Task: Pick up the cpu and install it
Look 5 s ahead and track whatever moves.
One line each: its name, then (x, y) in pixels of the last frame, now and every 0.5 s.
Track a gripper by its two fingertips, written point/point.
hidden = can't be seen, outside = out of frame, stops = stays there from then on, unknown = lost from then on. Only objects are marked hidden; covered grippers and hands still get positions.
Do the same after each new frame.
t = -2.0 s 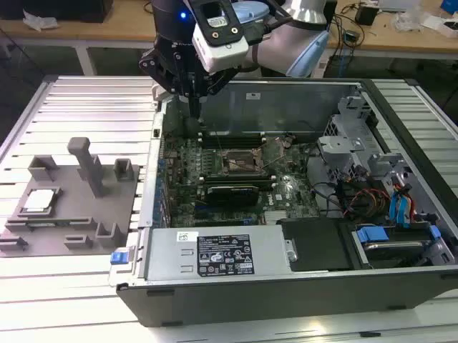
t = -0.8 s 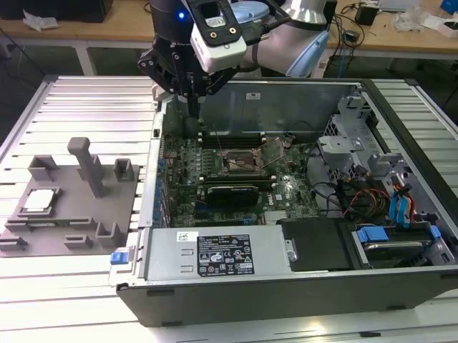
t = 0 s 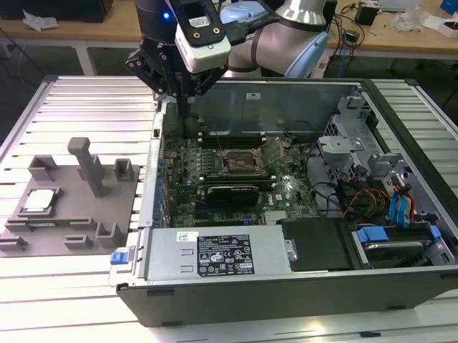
gripper: (184, 116)/(184, 116) (180, 116)/(180, 116) (176, 116)/(176, 116) (172, 116)/(172, 116) (167, 116)/(166, 116) (158, 116)/(157, 116) (152, 116)/(151, 116) (146, 116)/(145, 116) (139, 116)/(139, 116) (135, 116)/(134, 116) (130, 116)/(130, 116)

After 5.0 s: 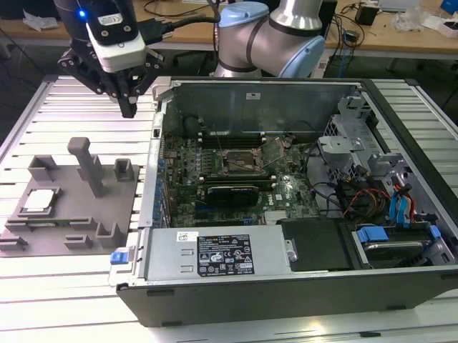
gripper: (130, 116)/(130, 116) (126, 116)/(126, 116) (121, 116)/(121, 116) (117, 116)/(116, 116) (112, 116)/(112, 116) (107, 116)/(107, 116) (103, 116)/(103, 116) (97, 116)/(96, 116) (92, 116)/(91, 116) (87, 116)/(86, 116) (82, 116)/(82, 116)

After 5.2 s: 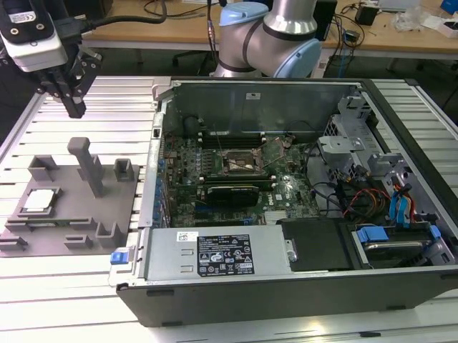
gripper: (78, 116)/(78, 116) (70, 116)/(70, 116) (63, 117)/(63, 117) (58, 118)/(57, 118) (54, 121)/(54, 121) (51, 127)/(51, 127) (46, 134)/(45, 134) (41, 140)/(41, 140) (40, 146)/(40, 146) (40, 150)/(40, 150) (40, 151)/(39, 151)

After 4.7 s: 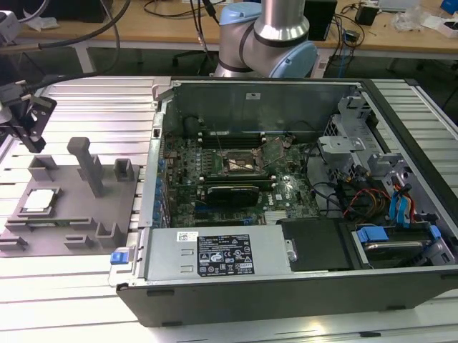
gripper: (40, 150)/(39, 150) (40, 151)/(39, 151) (39, 151)/(39, 151) (38, 152)/(37, 152) (36, 154)/(35, 154) (34, 156)/(34, 156) (33, 159)/(33, 159) (32, 164)/(32, 164) (31, 167)/(31, 167) (30, 173)/(29, 173) (30, 180)/(29, 180)

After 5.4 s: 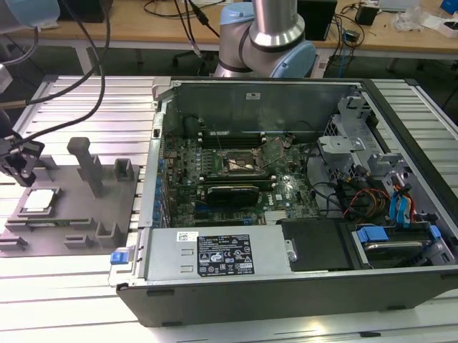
gripper: (31, 186)/(31, 186) (34, 191)/(34, 191) (36, 195)/(36, 195) (38, 198)/(37, 198) (38, 198)/(37, 198) (44, 198)/(31, 198) (50, 198)/(24, 197) (53, 198)/(22, 198) (55, 200)/(24, 200) stops

